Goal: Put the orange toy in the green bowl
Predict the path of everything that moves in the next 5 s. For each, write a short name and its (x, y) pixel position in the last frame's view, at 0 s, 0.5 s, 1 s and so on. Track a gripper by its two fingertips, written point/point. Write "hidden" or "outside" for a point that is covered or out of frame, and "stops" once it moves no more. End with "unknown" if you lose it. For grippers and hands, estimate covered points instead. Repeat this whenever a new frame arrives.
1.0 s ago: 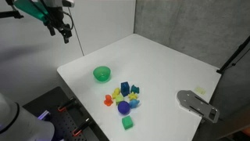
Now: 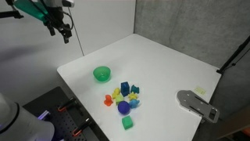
orange toy: (108, 100) (108, 100) (108, 100) (108, 100) (108, 100) (108, 100) (108, 100) (109, 99) (110, 95) (108, 97) (108, 97)
gripper: (66, 43)/(54, 36) (67, 42)/(56, 35) (77, 48)/(68, 41) (88, 64)/(81, 57) (99, 85)/(93, 77) (108, 97)/(103, 88) (111, 101)/(108, 92) (107, 101)/(105, 94) (106, 90)/(106, 89) (103, 78)/(102, 77) (104, 90)/(102, 83)

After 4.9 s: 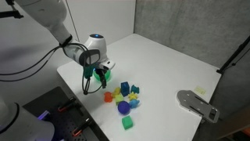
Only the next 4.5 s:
orange toy: (108, 97) (108, 97) (108, 97) (109, 97) (108, 85) (108, 73) (108, 72) (108, 72) (107, 72) (105, 73)
gripper: (104, 88)/(102, 82) (108, 97)/(106, 88) (110, 100)/(108, 92) (108, 99)/(107, 94) (110, 90)/(109, 88) (108, 74)/(107, 72) (98, 64)/(96, 60) (96, 56)/(92, 49) (85, 48)/(82, 42) (74, 50)/(72, 42)

